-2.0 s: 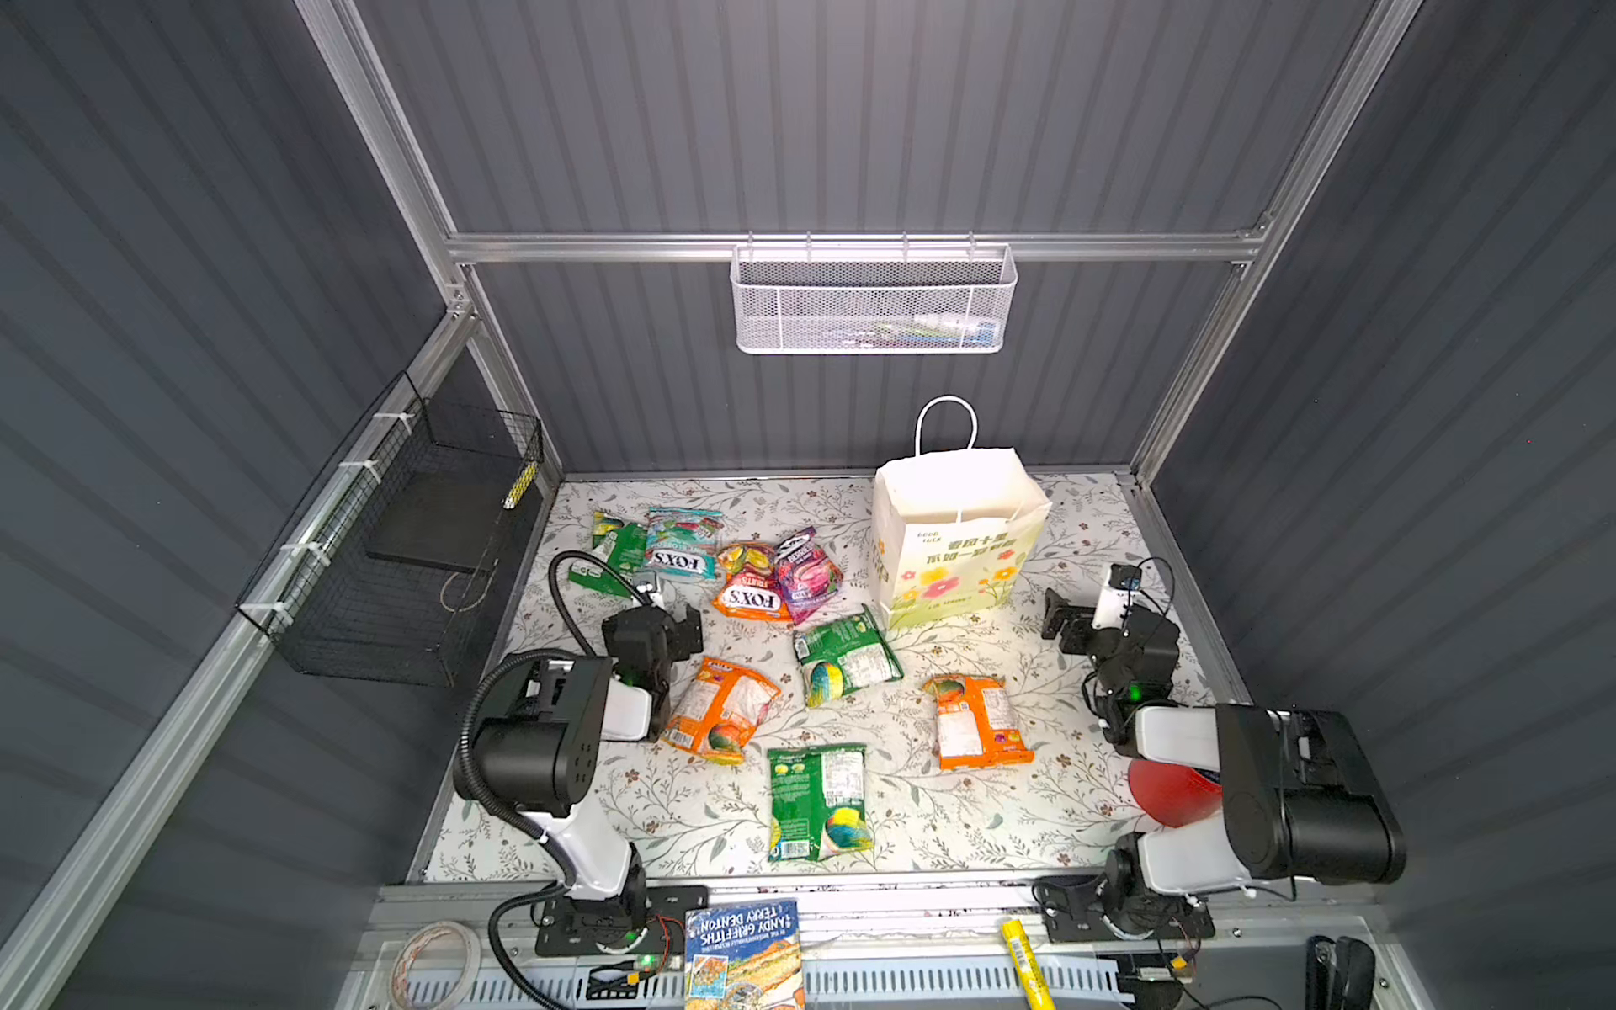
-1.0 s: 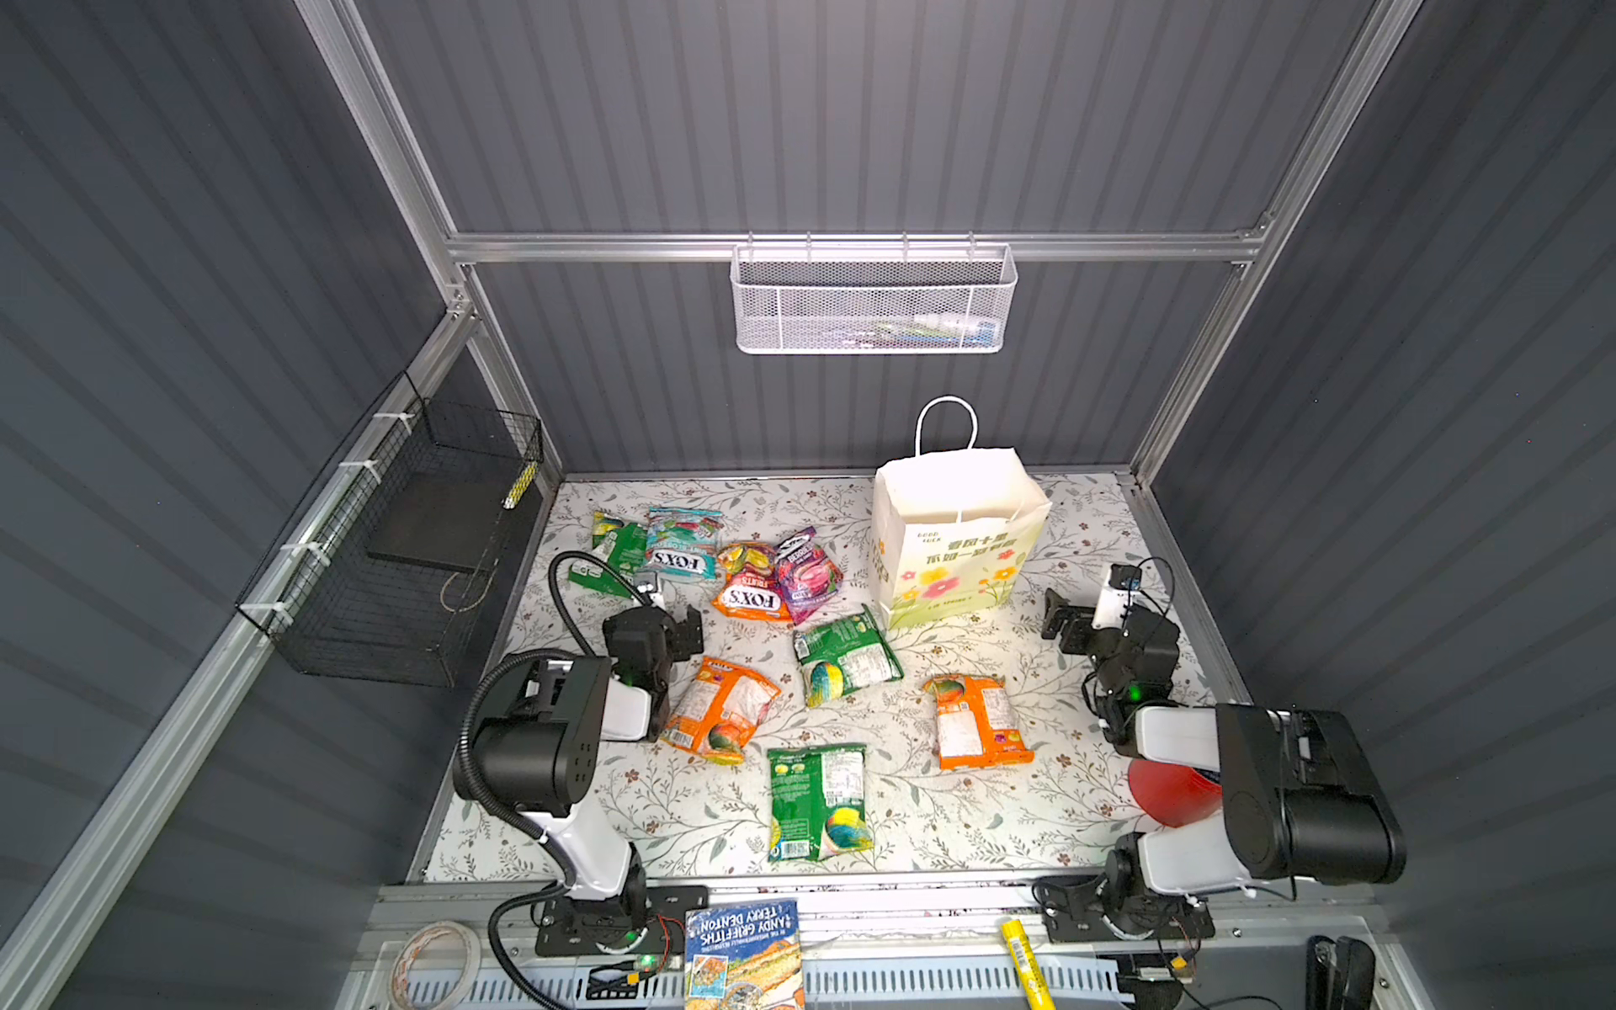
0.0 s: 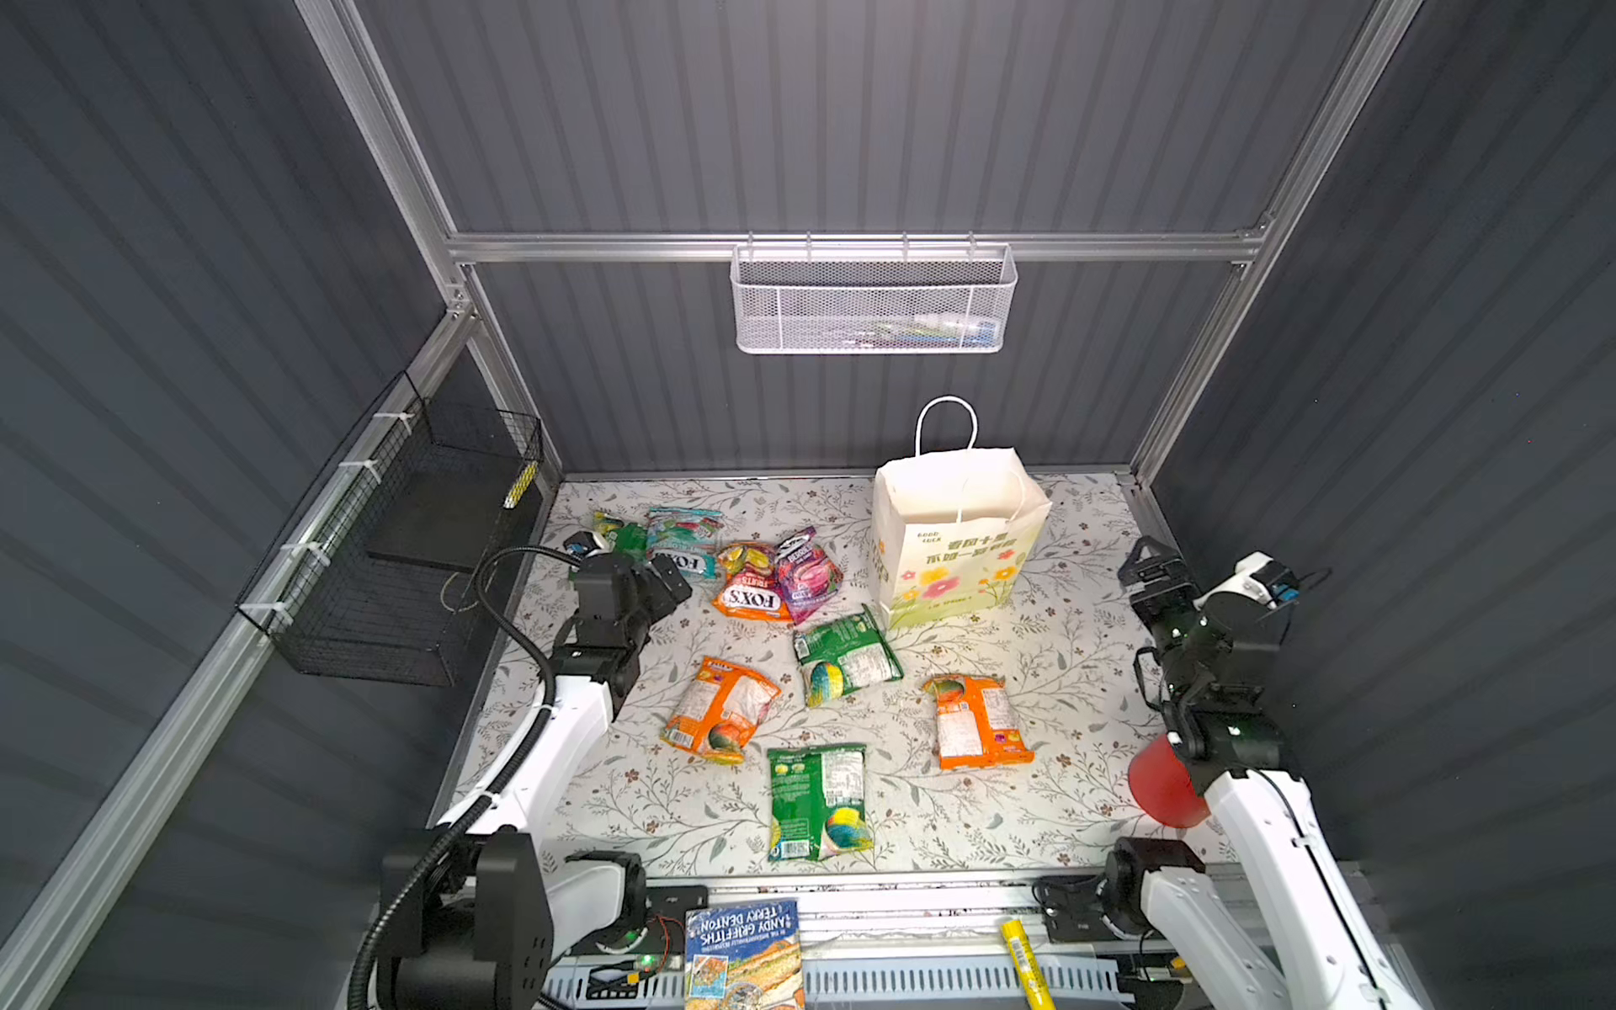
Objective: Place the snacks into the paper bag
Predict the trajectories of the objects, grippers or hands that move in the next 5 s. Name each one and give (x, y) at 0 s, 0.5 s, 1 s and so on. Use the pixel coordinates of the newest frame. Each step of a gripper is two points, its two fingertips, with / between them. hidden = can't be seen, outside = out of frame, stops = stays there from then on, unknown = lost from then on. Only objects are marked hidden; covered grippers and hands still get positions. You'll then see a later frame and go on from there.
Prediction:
white paper bag: (957, 538) (957, 538) (960, 536) (978, 526) (991, 512) (987, 508) (980, 508) (989, 508) (1020, 522) (993, 540) (966, 548)
robot's left gripper: (617, 597)/(670, 563) (690, 605)/(745, 584) (685, 607)/(742, 587) (682, 607)/(739, 588) (681, 607)/(738, 588) (682, 610)/(739, 590) (681, 608)/(739, 589) (675, 612)/(733, 592) (653, 587)/(711, 558) (612, 533)/(665, 509) (595, 534)/(648, 517)
robot's right gripper: (1142, 538)/(1176, 582) (982, 512)/(1003, 553) (974, 496)/(981, 520) (1002, 513)/(1002, 513) (1043, 475)/(1044, 476) (1054, 453)/(1075, 477) (999, 470)/(1047, 501) (1044, 476)/(1045, 477) (1044, 486)/(1045, 486) (1042, 491)/(1042, 491) (1024, 513)/(1024, 513)

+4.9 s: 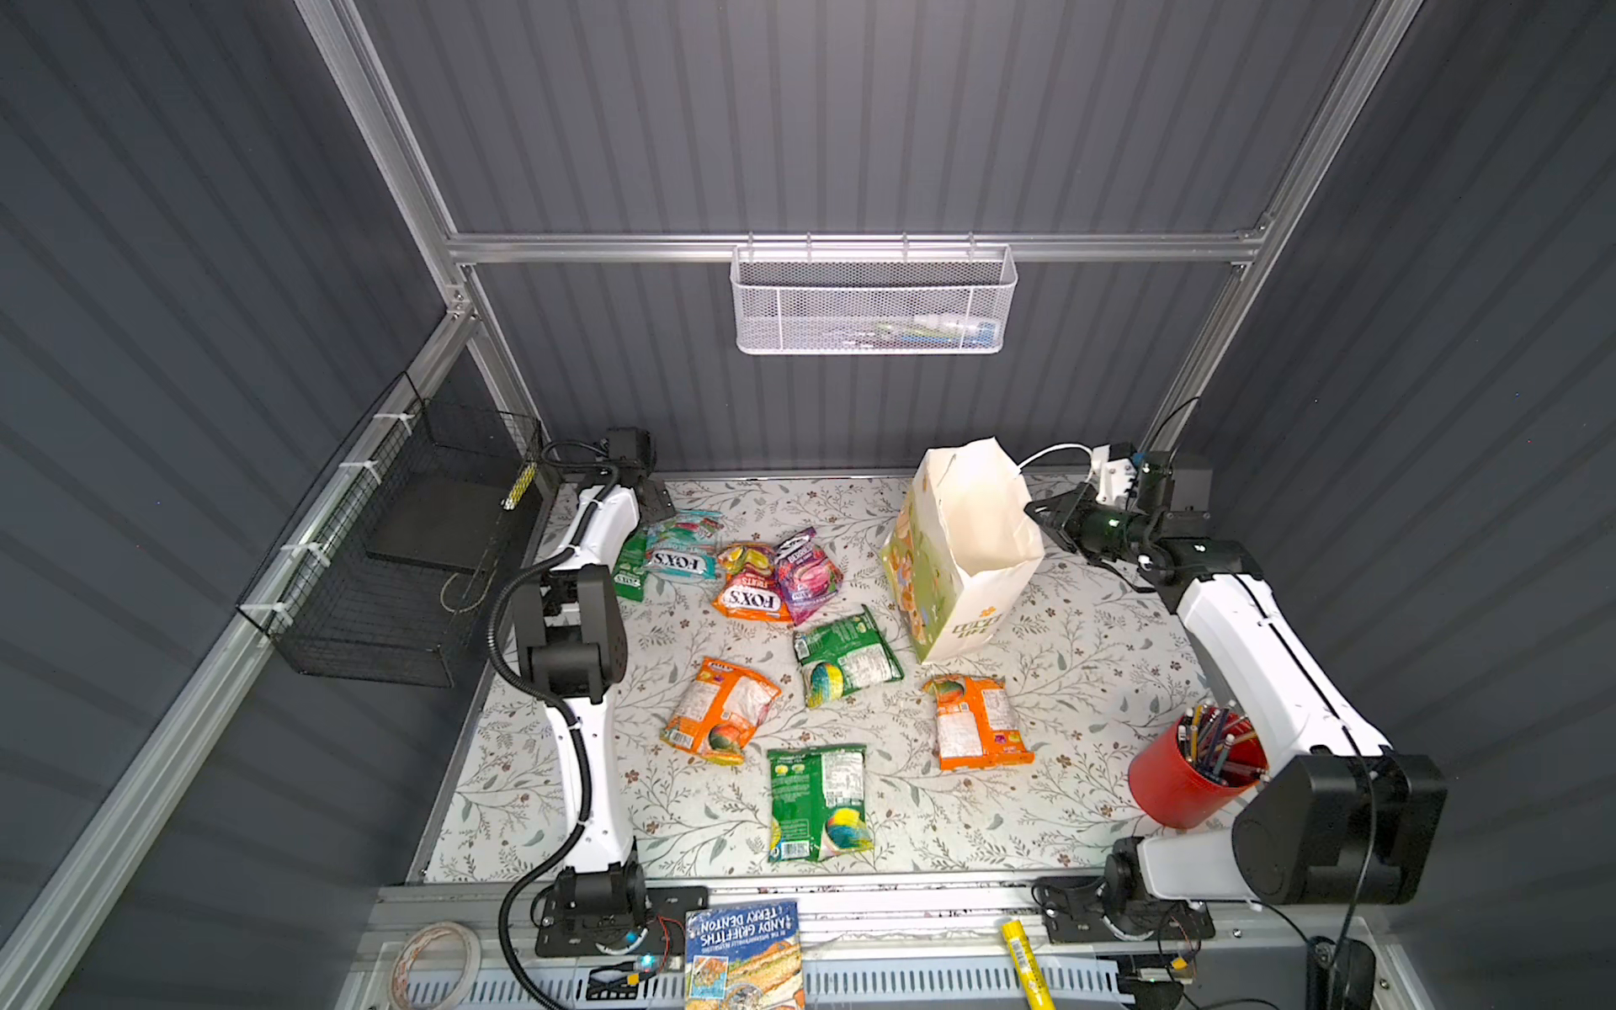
green snack packet: (616, 558) (617, 568) (618, 578) (619, 588) (657, 556) (750, 497) (927, 469) (1025, 472) (1020, 490) (994, 500) (976, 515)
robot's left gripper: (595, 526)/(648, 508) (578, 550)/(626, 531) (582, 563)/(620, 546) (593, 569)/(600, 565) (618, 526)/(625, 522) (726, 472)/(735, 469) (911, 406)/(921, 406) (1015, 447)/(1025, 450) (1006, 465)/(1016, 468) (1002, 475)/(1011, 477) (996, 483)/(1024, 491)

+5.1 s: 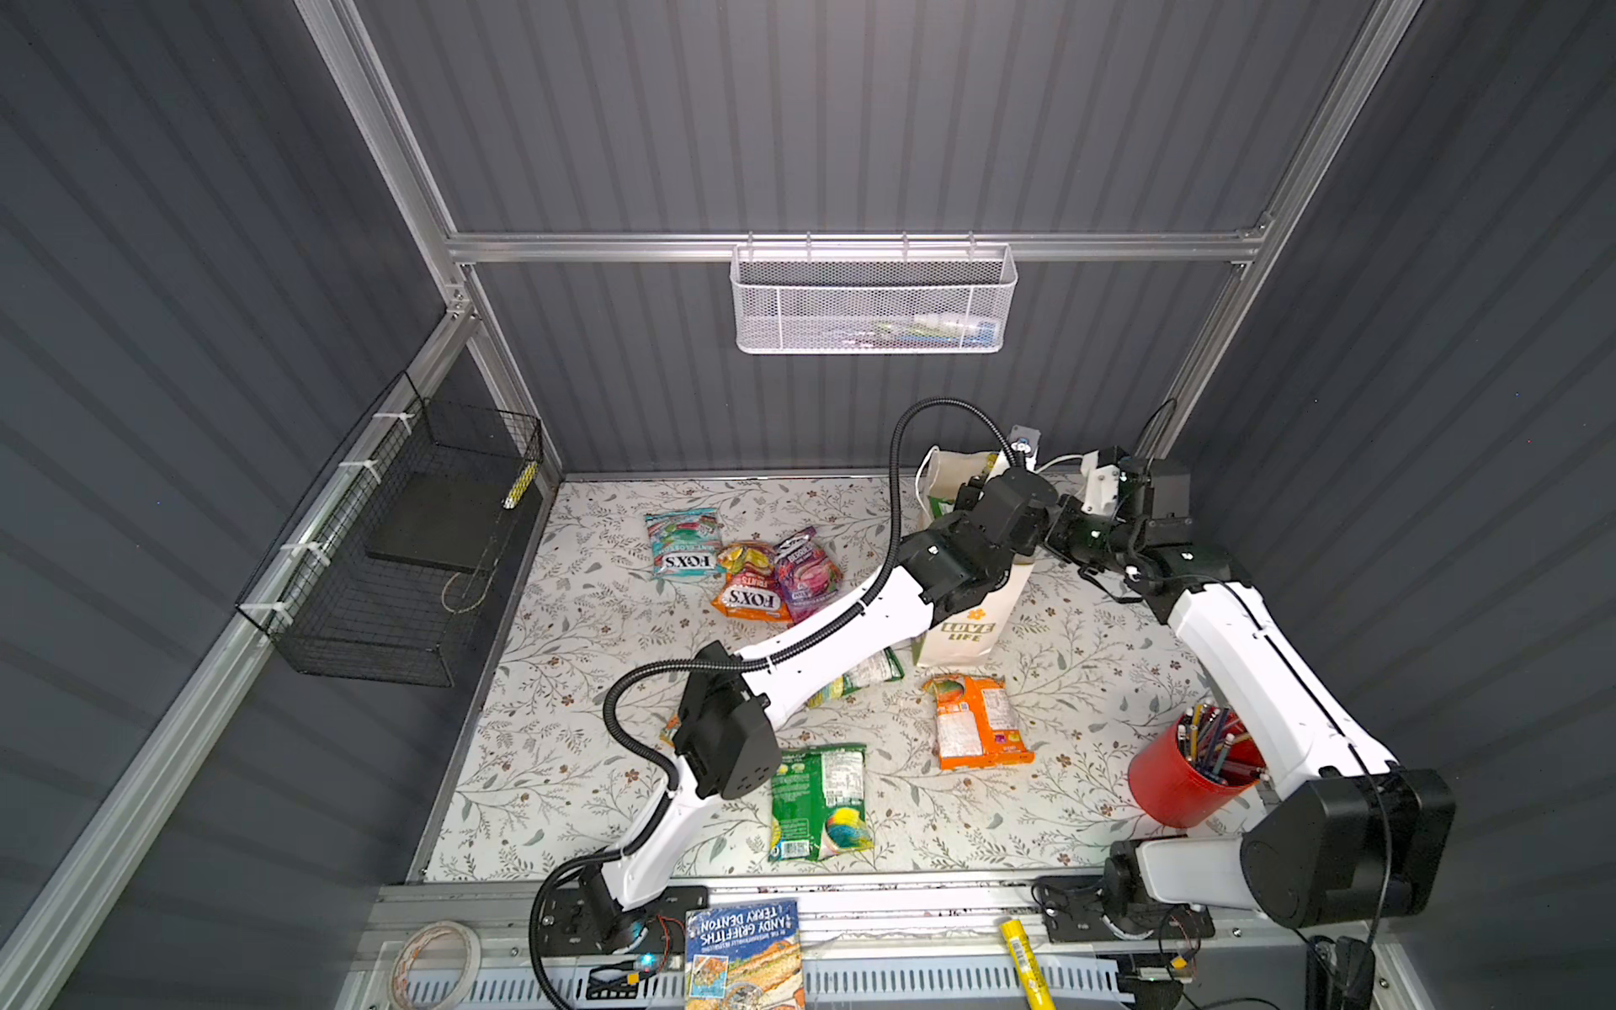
green snack packet: (972, 518) hidden hidden (965, 555) stops
teal Fox's candy packet: (682, 543) (682, 543) (682, 543) (682, 543) hidden (682, 543) (682, 543) (684, 543) (684, 549) (684, 548) (748, 504)
robot's left gripper: (994, 483)/(1027, 492) (996, 470)/(1061, 489) (966, 460)/(1045, 496) (799, 479)/(878, 488) (691, 523)/(753, 509) (646, 569)/(697, 545) (649, 564)/(696, 540) (661, 563)/(690, 548) (678, 554)/(682, 552) stops

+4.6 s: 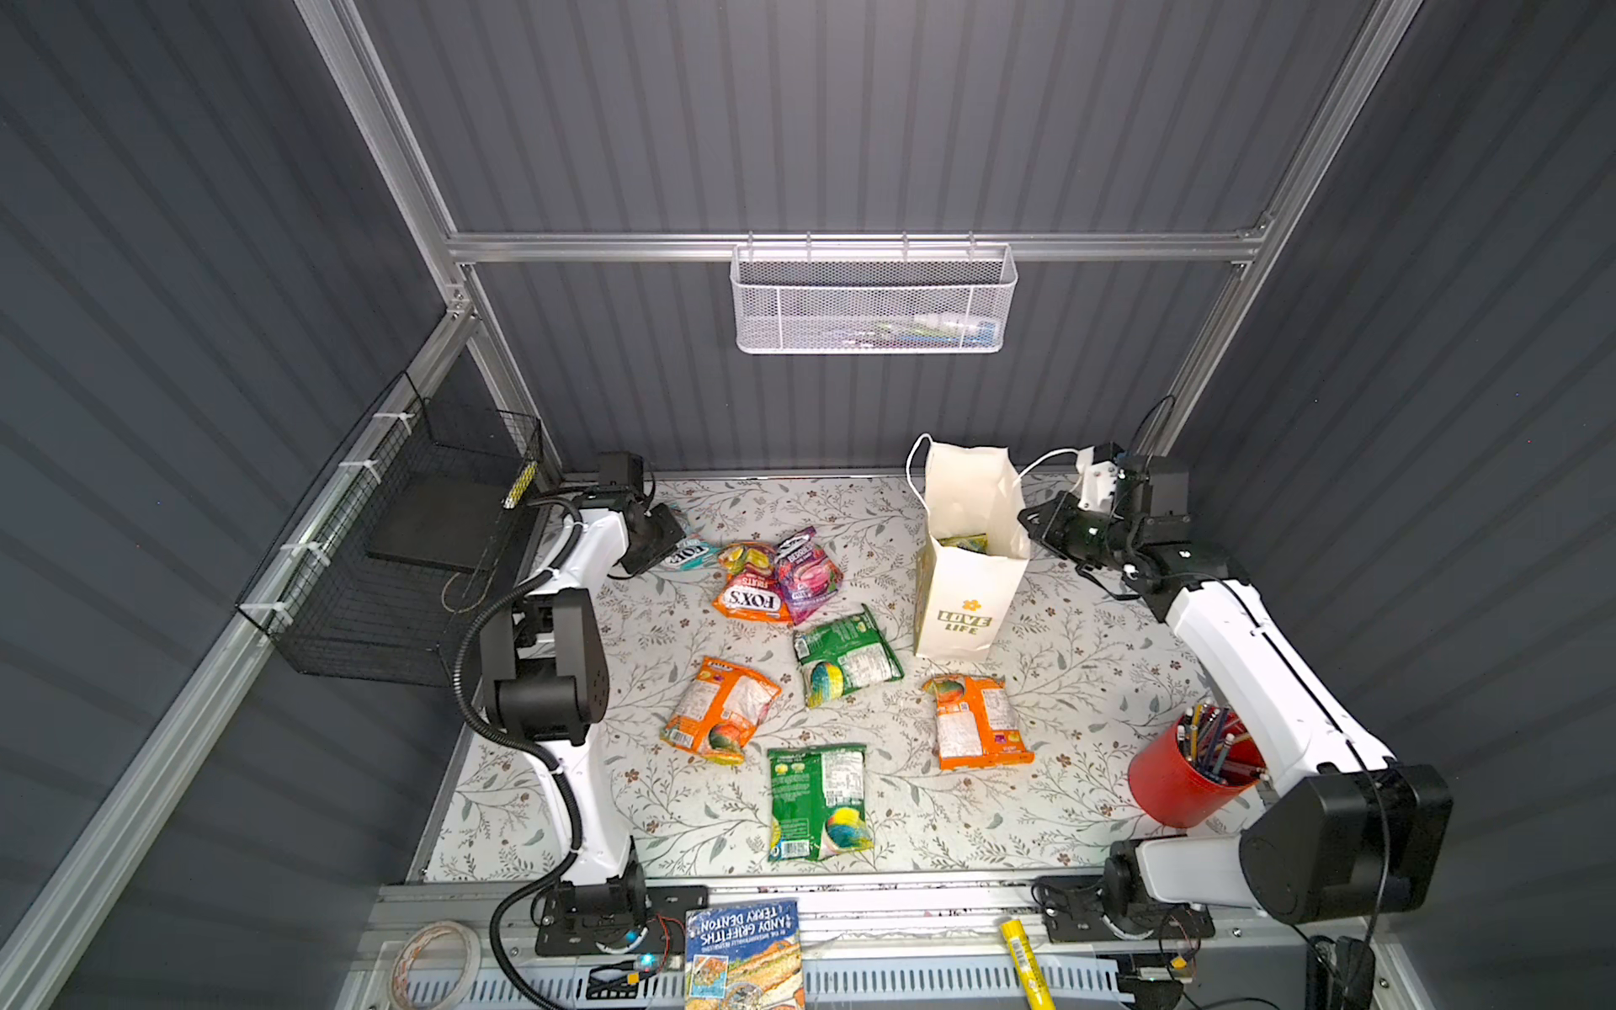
teal Fox's candy packet: (684, 548) (764, 494) (844, 439) (946, 426) (1020, 450) (994, 449) (980, 466) (990, 485) hidden hidden hidden
robot's left gripper: (669, 549)/(673, 546) (675, 533)/(679, 530) (787, 470)/(792, 469) (954, 441)/(960, 443) (988, 482)/(993, 484) (964, 467)/(969, 469) (967, 488)/(972, 490) (978, 506)/(990, 510) (991, 507)/(1019, 516) (964, 488)/(1039, 516) (898, 510)/(972, 533)

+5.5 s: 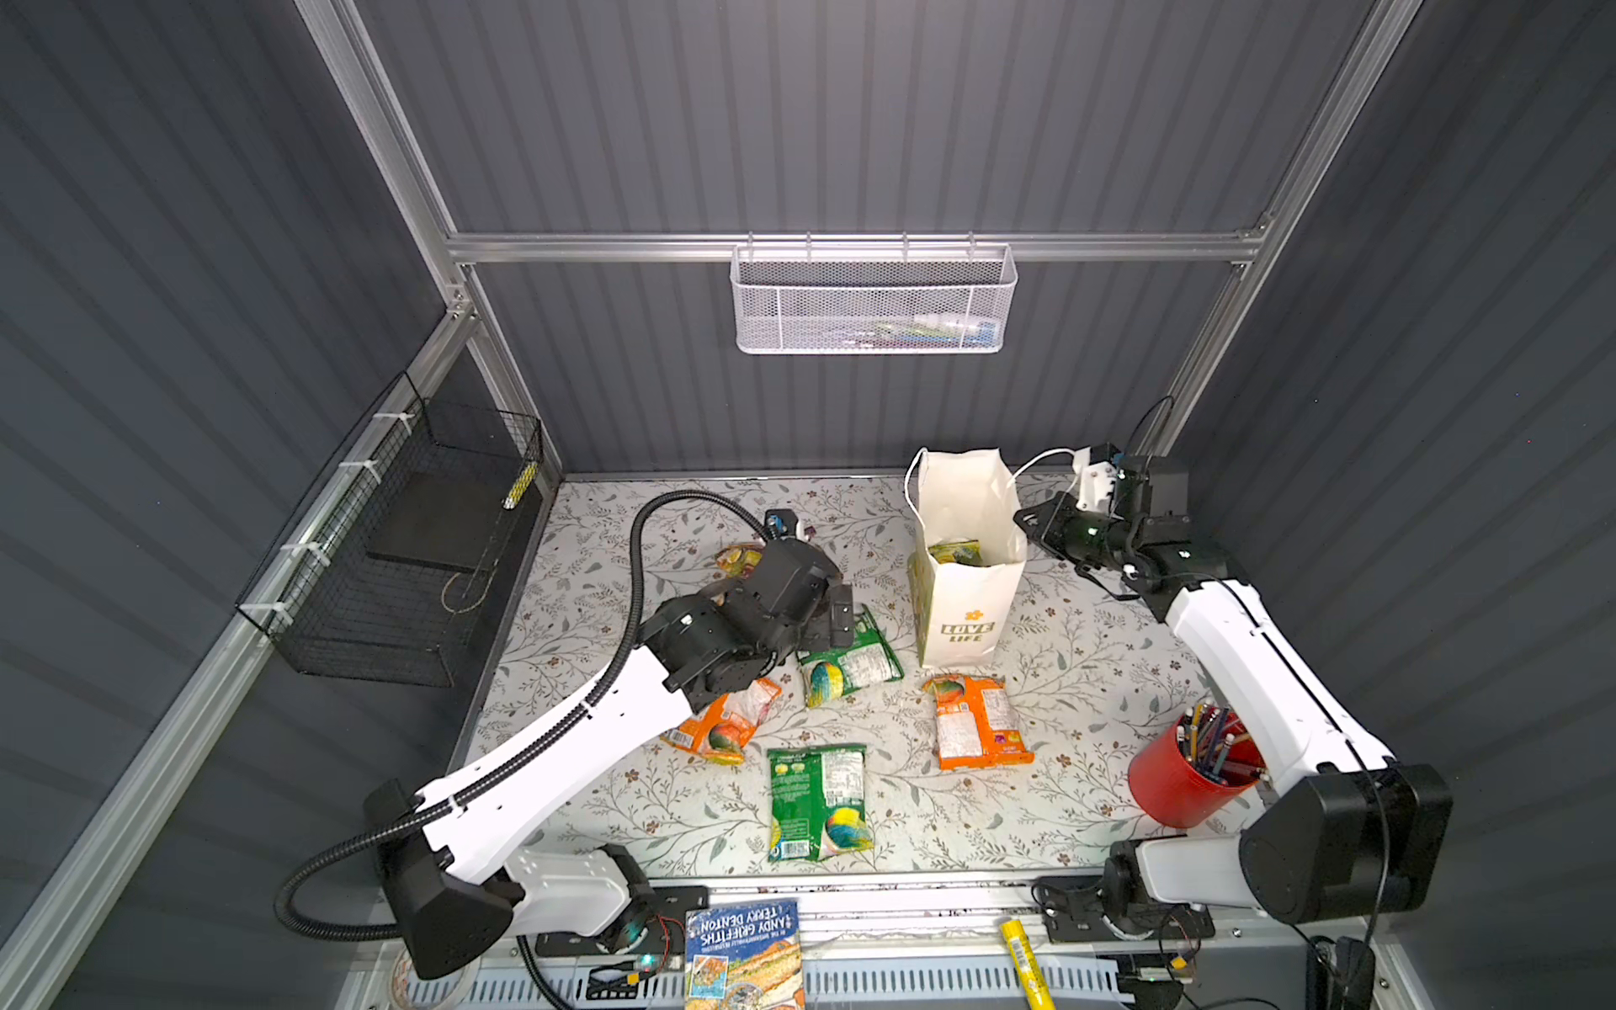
orange snack packet: (720, 710) (720, 710) (720, 710) (720, 710) (722, 710) (732, 693) (803, 583) (919, 500) (1039, 467) (1040, 479) (1003, 480)
robot's left gripper: (772, 602)/(846, 603) (698, 730)/(765, 709) (693, 734)/(755, 707) (693, 736)/(755, 714) (709, 726)/(743, 713) (723, 705)/(735, 700) (788, 608)/(800, 604) (898, 529)/(912, 527) (1030, 500)/(1045, 501) (1017, 509)/(1031, 511) (983, 510)/(996, 511)

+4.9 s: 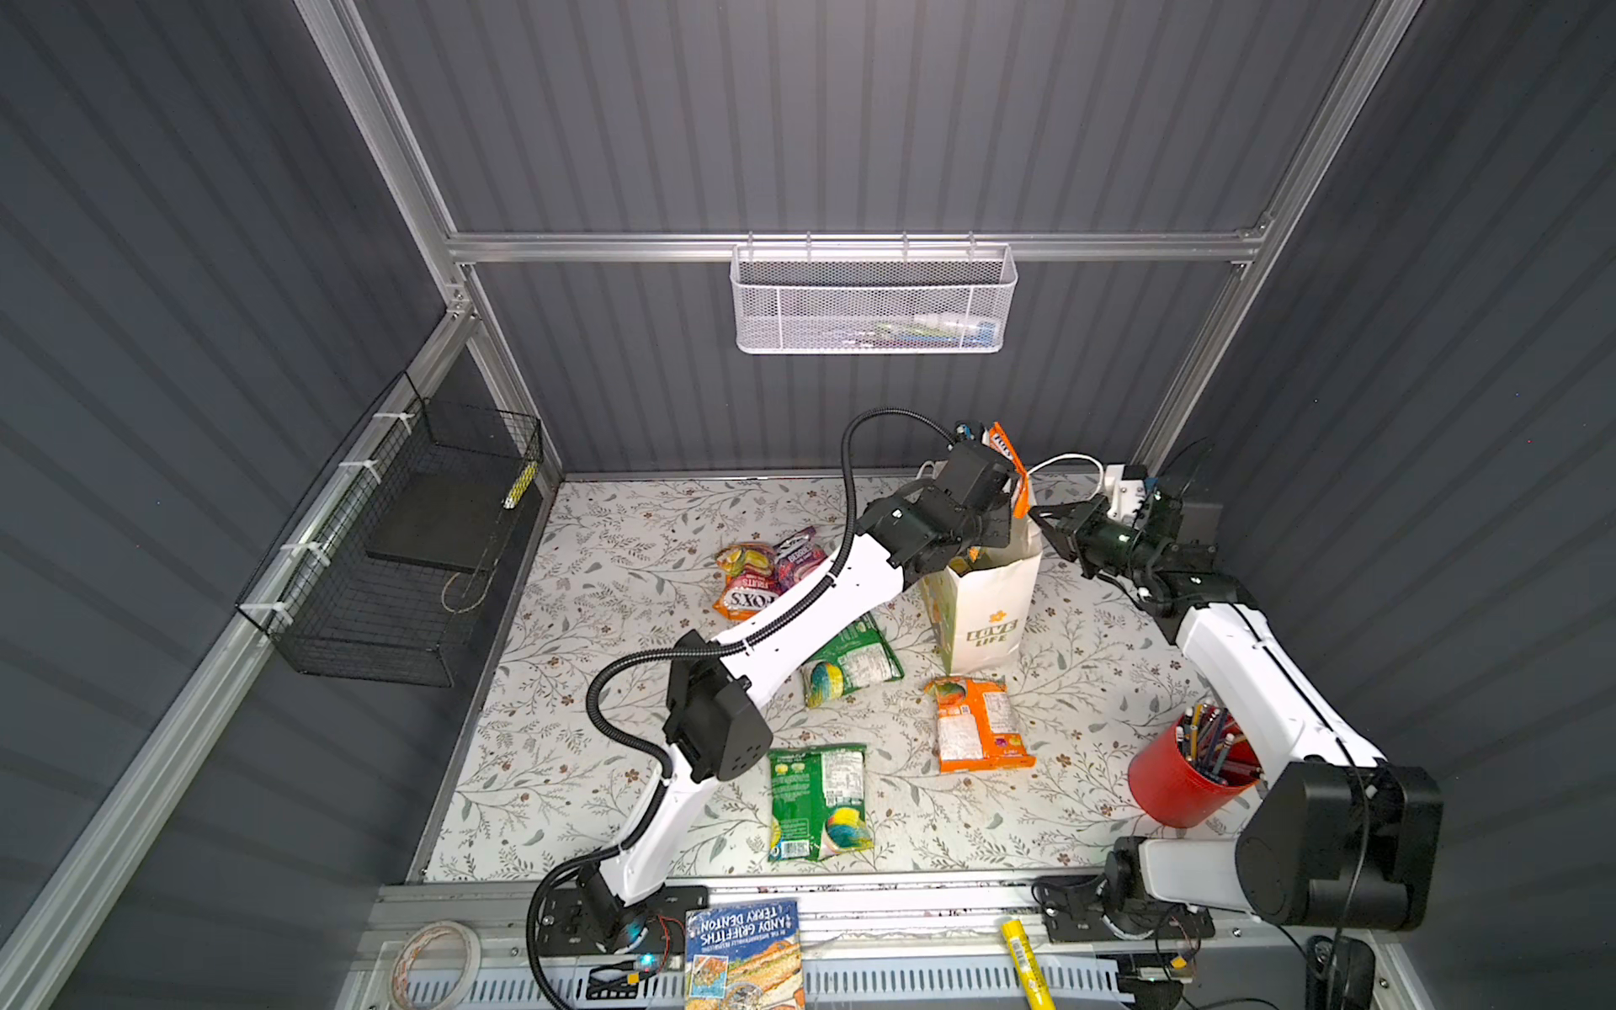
orange snack packet: (1002, 477) (1007, 496) (991, 537) (978, 559) hidden hidden hidden (949, 571) stops
robot's left gripper: (983, 506)/(997, 507) (989, 527)/(1002, 527) (985, 525)/(1042, 527) (965, 469)/(1043, 472) (923, 522)/(966, 524) (914, 467)/(916, 467) (919, 526)/(927, 525) (848, 530)/(920, 525) (724, 592)/(787, 568) (703, 614)/(756, 595) (724, 604)/(758, 592)

